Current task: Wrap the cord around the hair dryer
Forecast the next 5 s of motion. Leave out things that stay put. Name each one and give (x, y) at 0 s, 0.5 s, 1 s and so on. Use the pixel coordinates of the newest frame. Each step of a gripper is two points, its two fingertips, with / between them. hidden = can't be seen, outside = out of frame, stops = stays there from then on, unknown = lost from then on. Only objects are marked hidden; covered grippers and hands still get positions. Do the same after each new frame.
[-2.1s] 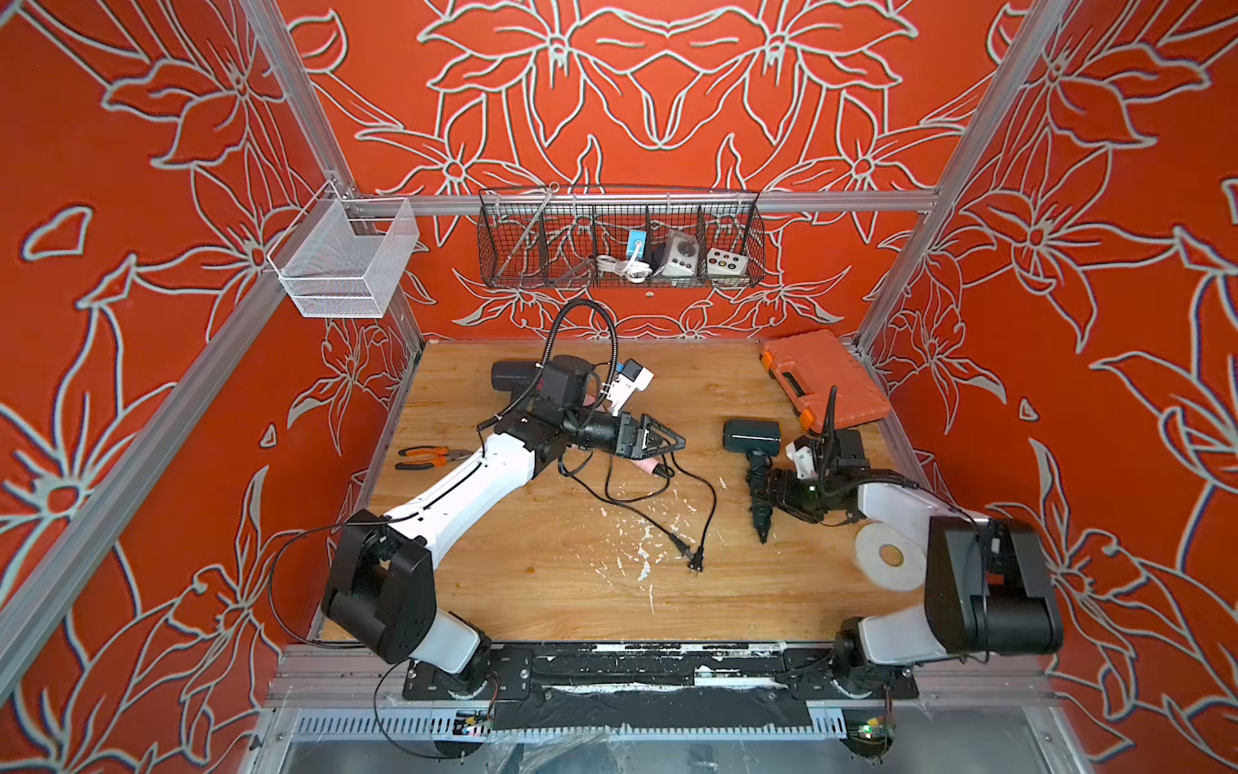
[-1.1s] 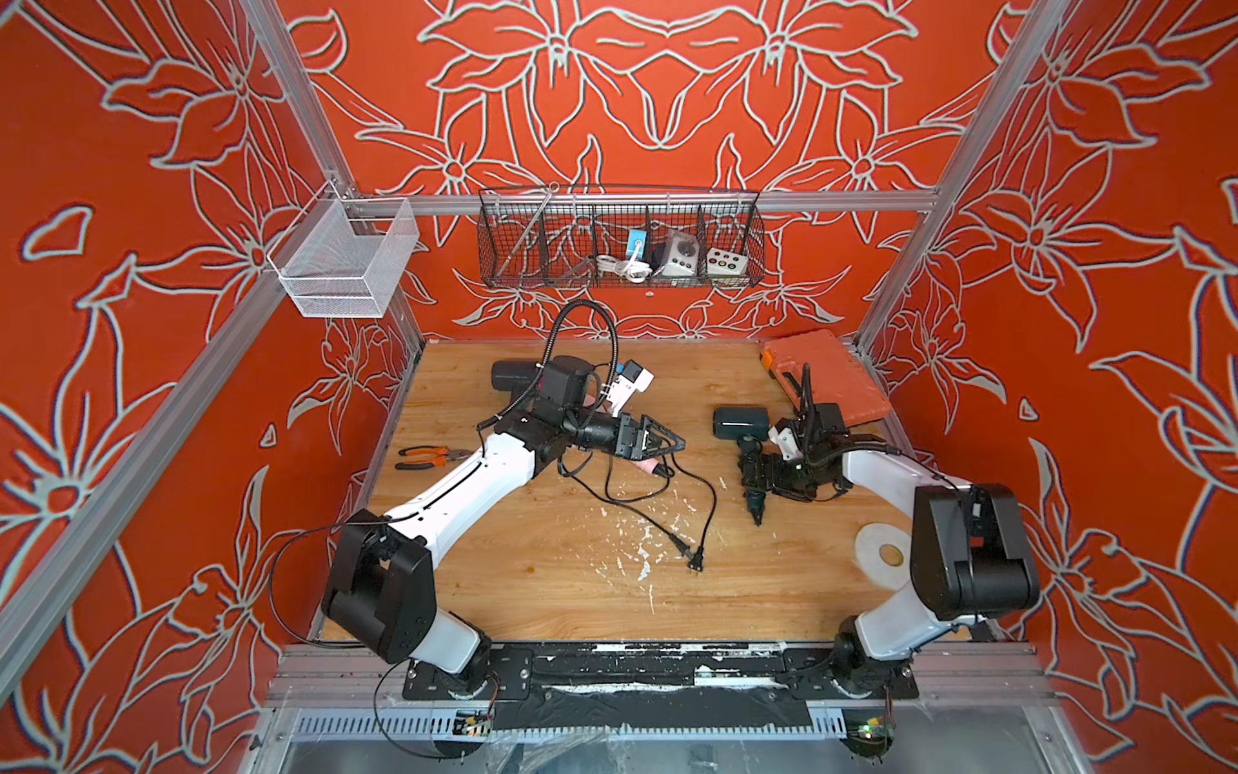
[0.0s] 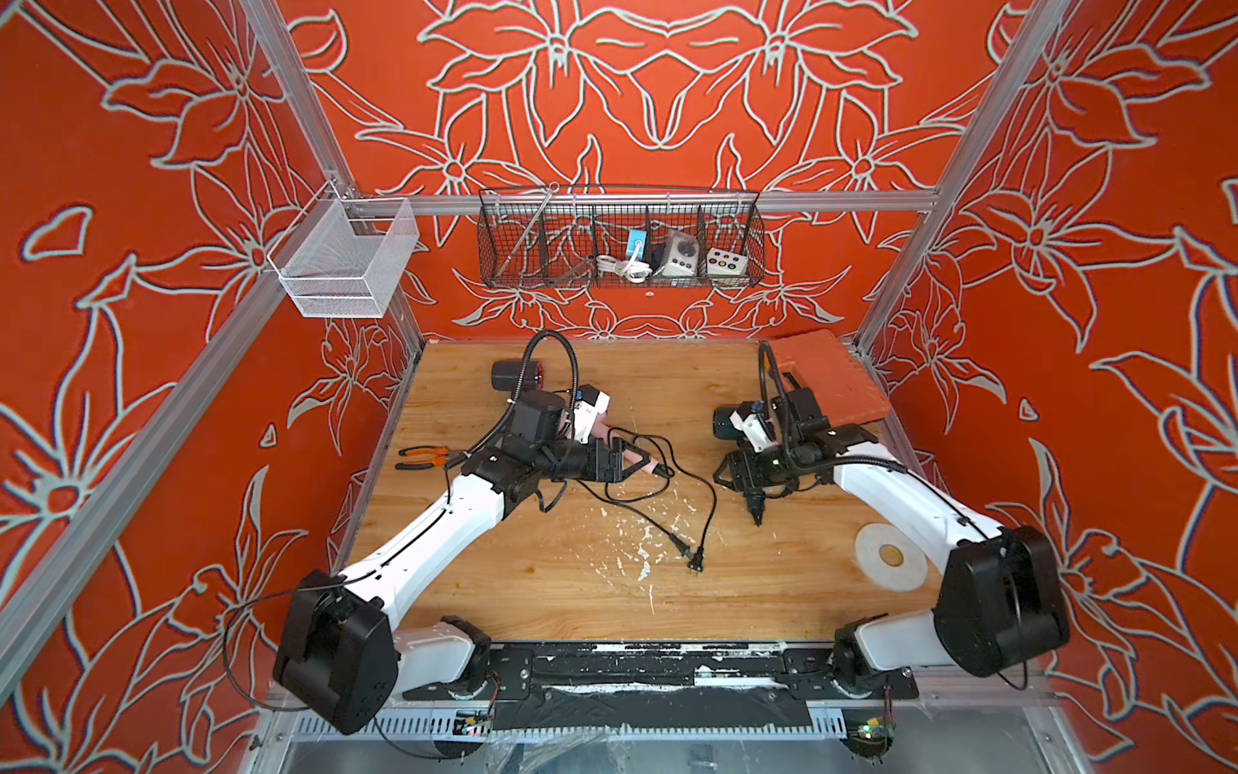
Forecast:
pink hair dryer: (598, 430) (598, 430) (598, 430) (597, 424) (607, 432) (617, 444) (617, 445) (615, 447) (617, 452) (633, 456) (652, 459)
black cord of pink hair dryer: (663, 486) (663, 486) (663, 486) (661, 483) (668, 488) (676, 494) (677, 495) (676, 495) (677, 496) (688, 501) (701, 509)
robot's left gripper: (615, 456)/(647, 458) (560, 470)/(595, 461) (542, 471)/(577, 458) (540, 471)/(575, 457) (540, 472)/(575, 457) (543, 472)/(577, 456) (543, 472)/(577, 456) (543, 472)/(577, 456) (544, 472)/(578, 456) (548, 453)/(583, 441) (574, 454)/(602, 450)
robot's right gripper: (716, 478)/(746, 474) (659, 470)/(685, 452) (638, 469)/(655, 454) (627, 465)/(639, 453) (637, 471)/(647, 460) (658, 496)/(672, 480) (640, 480)/(658, 464) (625, 473)/(641, 457) (629, 471)/(639, 461) (649, 467)/(658, 453) (673, 477)/(678, 459)

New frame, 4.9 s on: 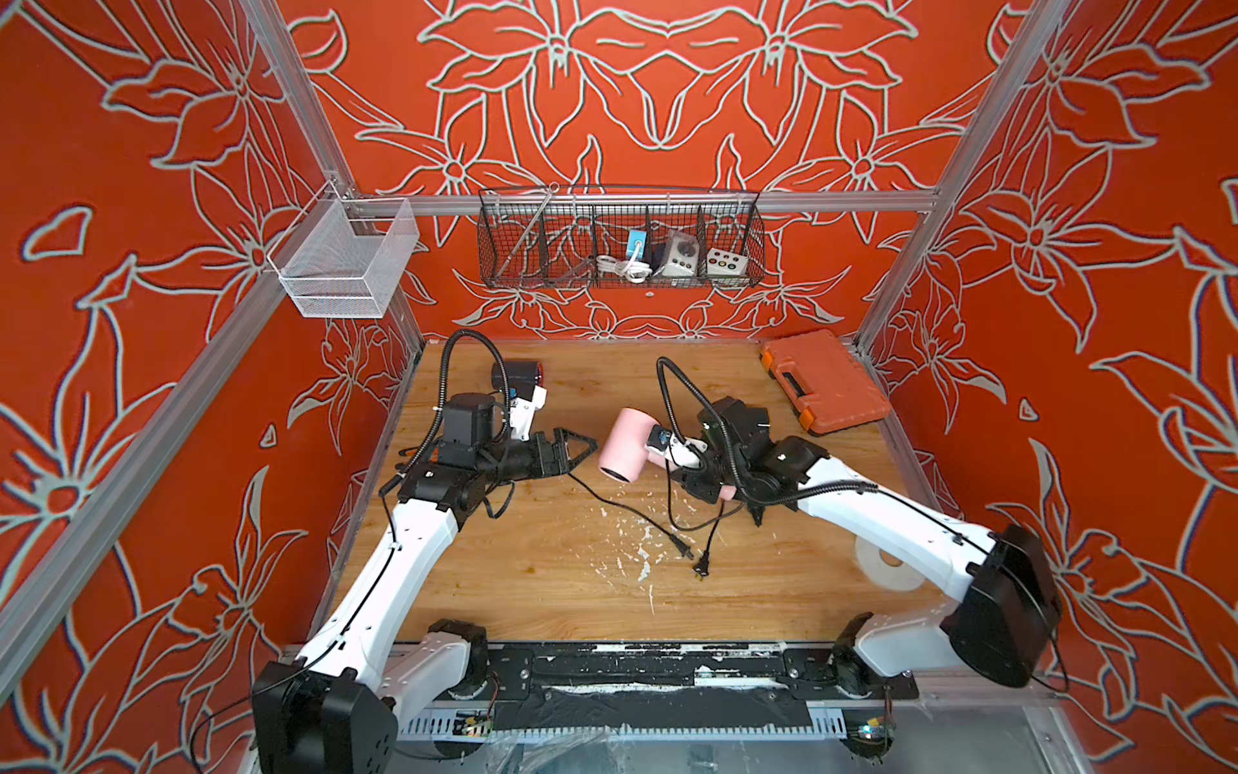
pink hair dryer: (652, 457) (654, 468) (638, 486) (634, 475) (624, 457) (616, 438) (616, 425) (608, 413) (575, 390) (548, 396) (515, 378)
black cord of pink hair dryer: (700, 507) (704, 515) (693, 517) (686, 511) (678, 483) (675, 463) (678, 452) (685, 432) (698, 394) (742, 404) (751, 410)
robot's left gripper: (566, 451)/(595, 445) (610, 478)/(635, 484) (617, 482)/(639, 488) (619, 481)/(640, 485) (595, 452)/(623, 461) (587, 424)/(617, 435) (590, 416)/(618, 425) (594, 413)/(620, 421) (551, 392)/(577, 392) (506, 391)/(542, 388) (476, 379)/(518, 373)
robot's right gripper: (670, 475)/(676, 458) (675, 488)/(678, 469) (661, 499)/(662, 478) (661, 491)/(663, 468) (719, 427)/(753, 392) (721, 455)/(754, 440) (674, 490)/(697, 474) (653, 477)/(664, 466) (729, 421)/(732, 420) (837, 423)/(840, 423) (919, 451)/(922, 453)

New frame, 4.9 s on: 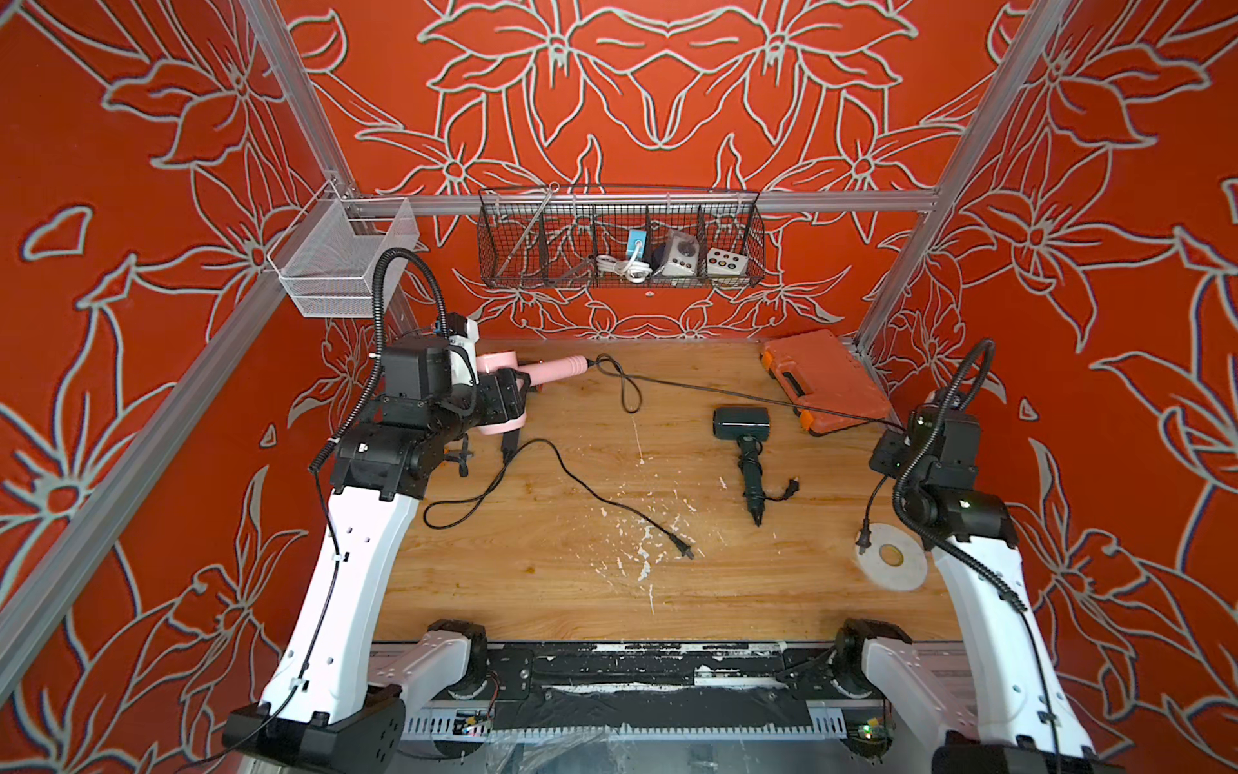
pink hair dryer: (518, 383) (499, 360) (536, 316) (558, 317) (570, 337) (564, 344) (550, 353) (501, 331) (492, 313) (525, 337) (563, 367)
black cord of pink hair dryer: (749, 410) (758, 408) (709, 399) (686, 402) (679, 420) (686, 423) (741, 420) (756, 401) (765, 383) (770, 401) (774, 420)
robot's left gripper: (482, 383)/(523, 378) (451, 360)/(494, 351) (490, 302)/(524, 300) (514, 312)/(541, 310) (531, 339)/(556, 335) (531, 345)/(557, 340) (503, 351)/(536, 345) (450, 340)/(488, 326) (433, 310)/(474, 295) (455, 323)/(491, 309) (526, 365)/(551, 359)
robot's right gripper: (906, 443)/(909, 444) (901, 462)/(903, 463) (767, 459)/(779, 461) (697, 415)/(729, 402) (652, 374)/(686, 349) (662, 358)/(664, 357) (780, 377)/(783, 377) (836, 384)/(839, 384) (880, 333)/(884, 333) (908, 300)/(912, 299) (796, 375)/(799, 374)

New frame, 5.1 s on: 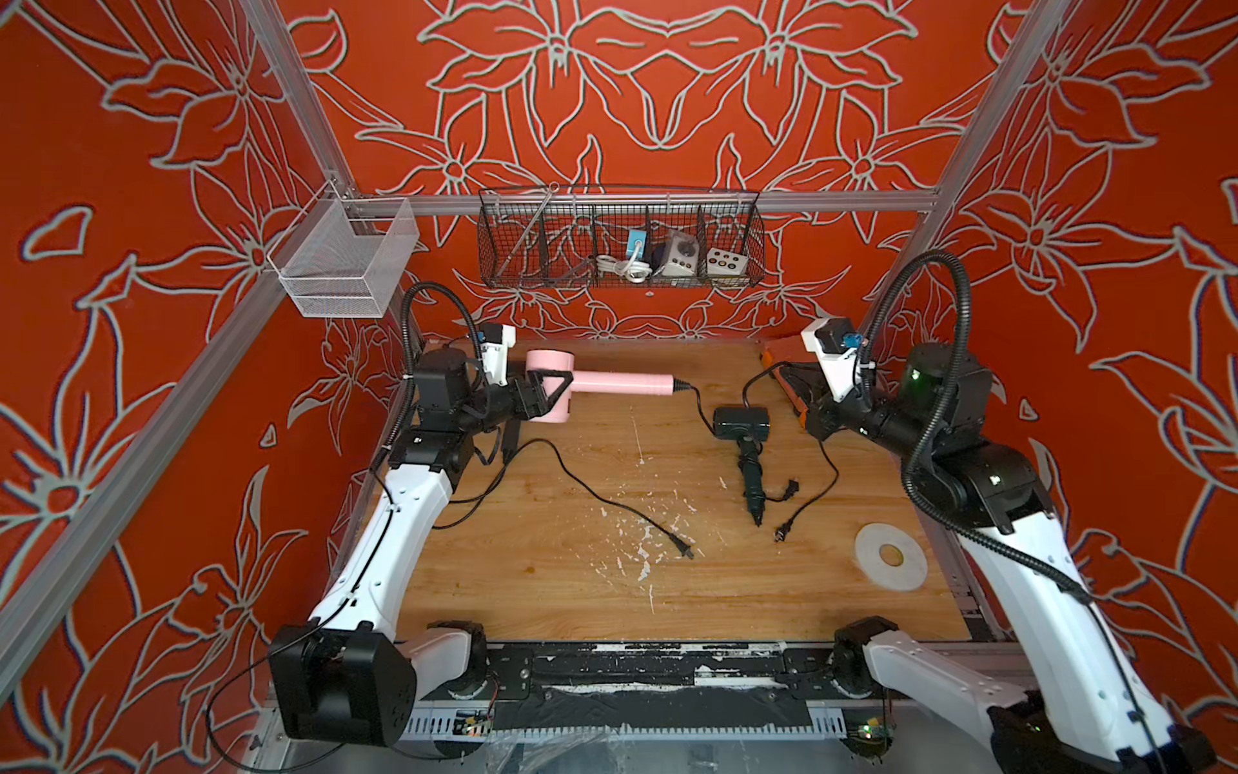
pink hair dryer: (582, 385) (642, 435) (672, 450) (658, 412) (619, 364) (598, 352) (588, 366) (618, 404) (648, 443) (642, 421) (628, 385)
black cord of pink hair dryer: (776, 430) (752, 449) (747, 463) (755, 455) (741, 428) (712, 426) (706, 430) (717, 451) (729, 472) (726, 459) (719, 438)
robot's left gripper: (544, 378)/(569, 377) (611, 411)/(631, 420) (637, 418)/(649, 437) (628, 389)/(641, 398) (584, 365)/(599, 359) (562, 357)/(577, 348) (551, 365)/(578, 359) (564, 400)/(596, 407) (608, 429)/(632, 446) (608, 402)/(626, 410) (592, 365)/(608, 371)
robot's right gripper: (781, 370)/(784, 367) (732, 364)/(734, 361) (696, 375)/(698, 373) (700, 399)/(702, 398) (696, 423)/(697, 422) (658, 463)/(660, 461) (665, 468)/(666, 465) (686, 433)/(687, 430) (669, 405)/(670, 402) (654, 427)/(656, 422) (658, 434)/(663, 424)

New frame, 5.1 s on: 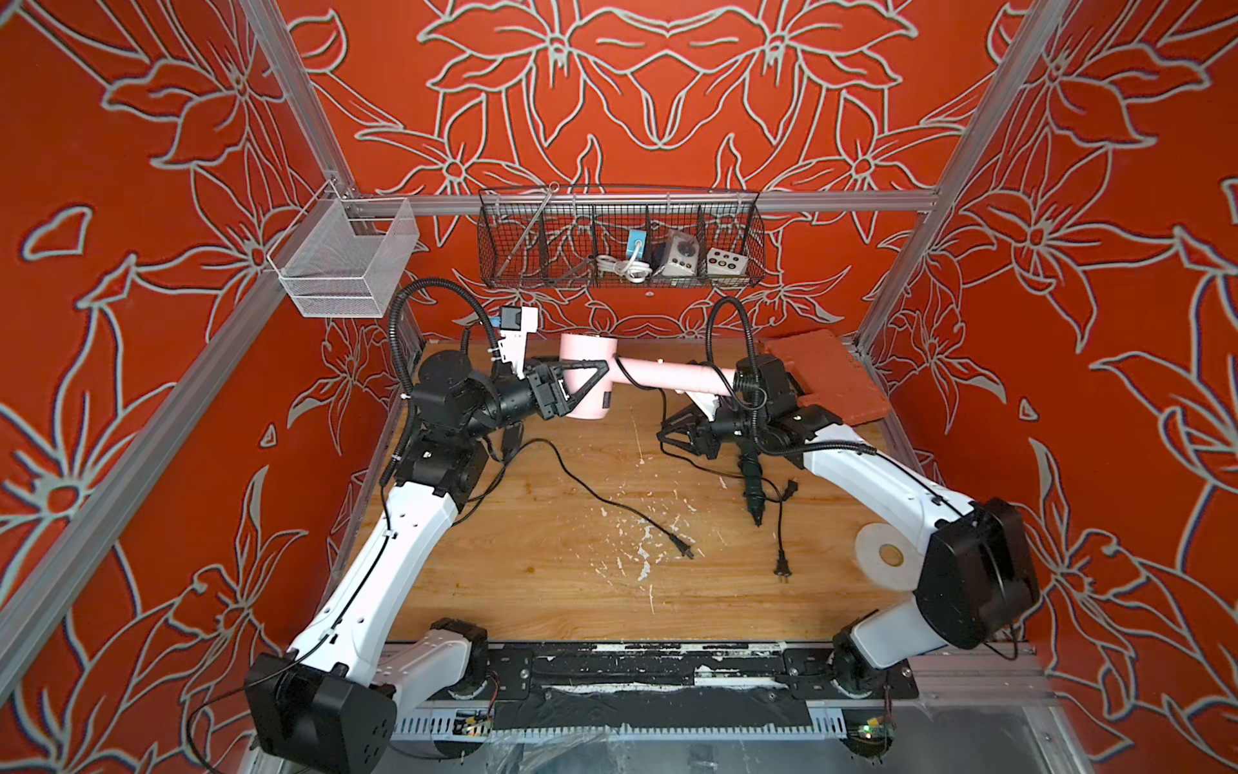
pink hair dryer: (625, 377) (617, 363) (596, 345) (577, 349) (600, 400) (626, 441) (620, 401) (607, 385) (599, 387) (604, 396) (623, 405)
black cord of pink hair dryer: (718, 433) (710, 426) (698, 428) (684, 425) (692, 430) (697, 442) (703, 432) (703, 432) (701, 440) stops
robot's left gripper: (589, 361)/(604, 365) (582, 351)/(597, 354) (561, 341)/(576, 337) (527, 351)/(551, 340) (543, 385)/(575, 382) (585, 424)/(608, 432) (587, 389)/(603, 390) (563, 369)/(581, 362) (546, 377)/(574, 371) (553, 381)/(588, 386) (586, 396)/(618, 407)
robot's right gripper: (658, 436)/(663, 426) (653, 454)/(658, 443) (654, 464)/(654, 463) (664, 481)/(665, 479) (689, 407)/(690, 404) (703, 380)/(705, 378) (689, 402)/(690, 400) (687, 420)/(688, 418) (681, 441)/(682, 438) (698, 421)/(699, 418) (690, 404)/(691, 401)

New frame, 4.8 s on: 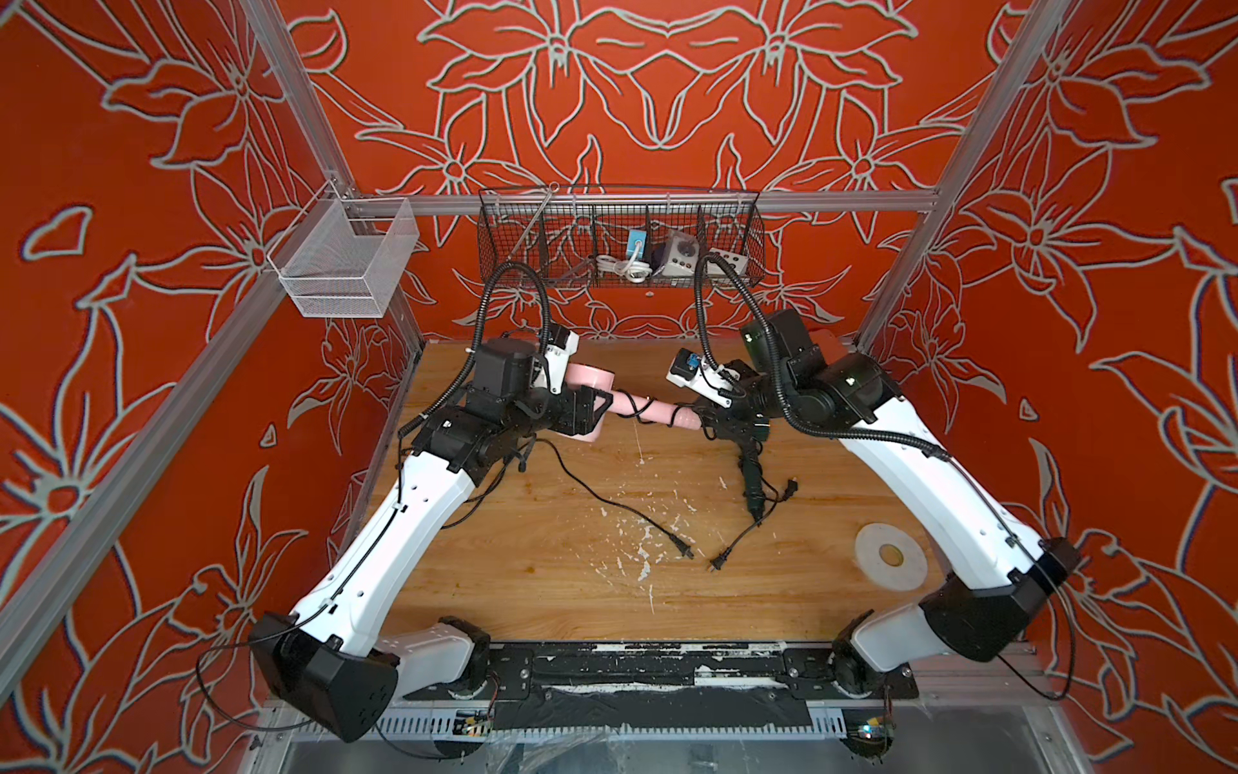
pink hair dryer: (619, 406) (628, 403) (636, 401) (648, 402) (638, 364) (638, 360) (638, 358) (638, 356) stops
black cord of pink hair dryer: (708, 453) (702, 433) (696, 414) (712, 401) (731, 389) (729, 391) (727, 387) (723, 385) (715, 381) stops
robot's left gripper: (576, 391)/(610, 400) (590, 397)/(621, 411) (592, 386)/(621, 397) (607, 391)/(625, 396) (604, 378)/(617, 381) (600, 371)/(613, 373) (598, 358)/(611, 358) (598, 356)/(611, 355) stops
robot's right gripper: (696, 409)/(697, 406) (675, 391)/(676, 388) (662, 367)/(664, 359) (701, 338)/(714, 321) (752, 355)/(775, 343) (773, 407)/(805, 394) (720, 460)/(746, 436) (713, 459)/(730, 439) (747, 459)/(780, 442) (715, 492)/(739, 471) (675, 498)/(695, 478)

